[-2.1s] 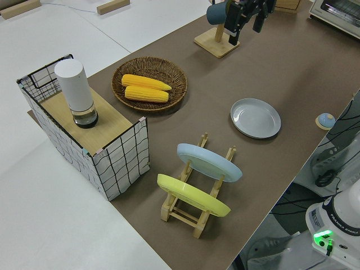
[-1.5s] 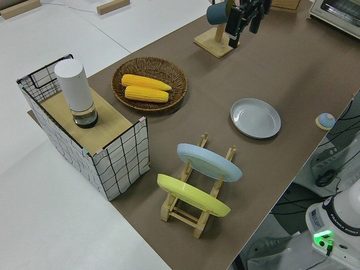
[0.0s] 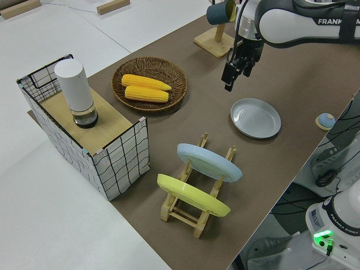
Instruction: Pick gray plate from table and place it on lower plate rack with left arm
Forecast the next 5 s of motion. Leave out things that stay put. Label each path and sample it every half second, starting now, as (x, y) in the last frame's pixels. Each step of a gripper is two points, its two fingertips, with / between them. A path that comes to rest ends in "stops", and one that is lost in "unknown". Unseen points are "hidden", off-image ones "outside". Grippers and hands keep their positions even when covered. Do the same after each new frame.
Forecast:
gray plate: (256, 118) (256, 118) (256, 118) (256, 118) (256, 118) (256, 118) (256, 117) (255, 114) (254, 111) (255, 106) (258, 93)
robot's left gripper: (245, 77)/(228, 90) (248, 92)/(232, 104) (248, 104)/(233, 116) (249, 109)/(234, 120) (245, 114)/(230, 125) (244, 117)/(229, 128) (237, 121)/(233, 125) (237, 122)/(235, 124) (237, 122)/(236, 123) (240, 113)/(240, 113) (244, 102)/(243, 102)

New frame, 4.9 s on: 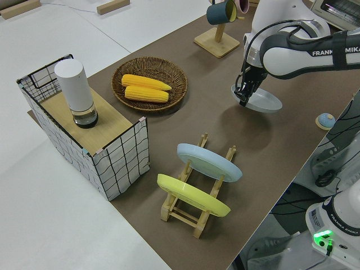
gray plate: (256, 98) (262, 80) (267, 62) (267, 55) (256, 66) (244, 78) (236, 91) (231, 103) (227, 114) (226, 124) (226, 132)
robot's left gripper: (243, 105)/(242, 105) (248, 87)/(248, 88) (252, 67)/(251, 67) (252, 58)/(252, 59) (242, 65)/(241, 66) (232, 74)/(231, 74) (219, 76)/(219, 76) (217, 89)/(217, 89) (221, 102)/(221, 102) (223, 113)/(223, 112) (226, 121)/(226, 120)

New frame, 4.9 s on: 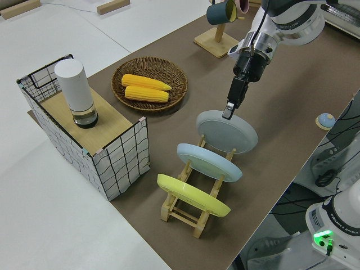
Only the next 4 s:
gray plate: (227, 132) (224, 135) (222, 137) stops
robot's left gripper: (226, 120)/(226, 119) (225, 123)/(225, 123) (225, 126)/(224, 121) (224, 108)/(224, 100) (234, 73)/(231, 73) (250, 37)/(242, 46) (258, 21)/(242, 33) (260, 17)/(242, 29) (261, 17)/(244, 29)

